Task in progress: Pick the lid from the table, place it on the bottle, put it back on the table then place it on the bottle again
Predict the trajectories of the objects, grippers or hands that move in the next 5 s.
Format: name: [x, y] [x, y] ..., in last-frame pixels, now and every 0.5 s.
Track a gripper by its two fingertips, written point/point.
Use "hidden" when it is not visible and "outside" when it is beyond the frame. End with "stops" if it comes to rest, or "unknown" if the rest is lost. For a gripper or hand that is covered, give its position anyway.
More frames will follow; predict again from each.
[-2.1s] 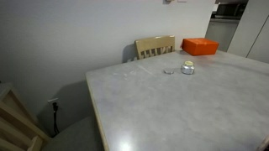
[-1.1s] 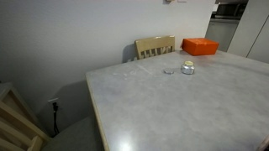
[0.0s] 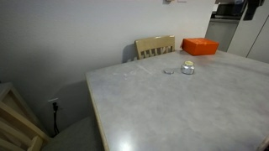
gripper: [247, 19]/[237, 13] [232, 29]/[221, 26] [220, 40]/[207, 39] [202, 57]/[187, 58] [199, 62]/[183, 64] [197, 63]/[180, 65] [184, 69]/[168, 68] [186, 69]/[170, 69] [180, 70]/[168, 73] stops

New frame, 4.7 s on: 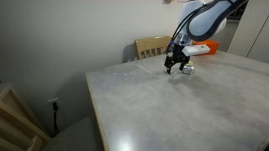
silver metal lid: [169, 71] [169, 71] [169, 71] [169, 71] [170, 71] [170, 67] [173, 59] [183, 58] [194, 65] [196, 64] [195, 60]
gripper: [180, 70]/[169, 73] [177, 68]/[167, 72] [171, 68]/[162, 71] [174, 69]/[164, 72] [174, 69]/[167, 72] [173, 67]/[166, 70] [175, 54]/[167, 57] [187, 55]/[179, 58] [199, 63]/[190, 66] [200, 62]/[191, 64] [200, 59]/[190, 61]

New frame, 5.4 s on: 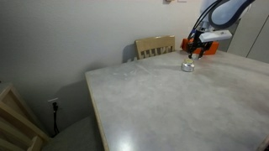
silver metal lid: [195, 57] [189, 53] [187, 55] [189, 59] [187, 61] [188, 60] [188, 60] [189, 60] stops
gripper: [200, 56]/[190, 58] [193, 53]/[184, 54] [192, 55]/[183, 56] [193, 58]/[184, 59] [191, 60]/[182, 61] [192, 59]/[183, 61] [192, 59]/[184, 60] [194, 60]/[185, 61] stops

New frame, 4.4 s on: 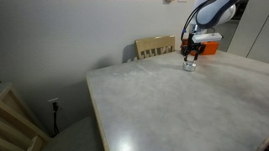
gripper: [195, 60]/[186, 61] [195, 59]/[186, 61] [196, 59]/[186, 60] [195, 61]/[186, 61] [192, 62]/[183, 63] [193, 61]/[183, 62] [196, 55]/[183, 56] [198, 45]/[184, 46] [194, 47]/[181, 48] [192, 58]/[179, 60] [195, 63]/[182, 65]

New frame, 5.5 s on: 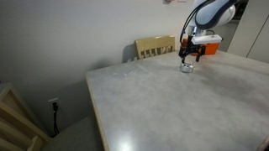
silver metal lid: [188, 62] [187, 58] [187, 54] [184, 48] [170, 44] [158, 52] [156, 69] [158, 76] stops
gripper: [196, 61]/[184, 63] [192, 63]/[183, 64] [192, 61]/[183, 62] [188, 47]/[179, 49] [174, 44]/[165, 45] [161, 50]/[152, 51] [158, 69]/[150, 71] [163, 75]/[155, 77] [164, 75]/[155, 78] [167, 73]/[155, 77] [166, 61]/[154, 64]

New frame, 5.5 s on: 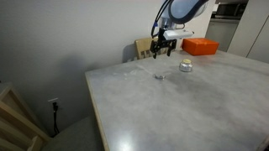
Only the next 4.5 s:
gripper: [167, 56]/[155, 58] [167, 57]/[155, 60] [164, 63]/[153, 67] [162, 70]/[152, 75] [166, 72]/[155, 77] [165, 75]/[154, 80] [165, 75]/[154, 79] [167, 73]/[154, 77] [168, 73]/[155, 75] [168, 72]/[155, 74]

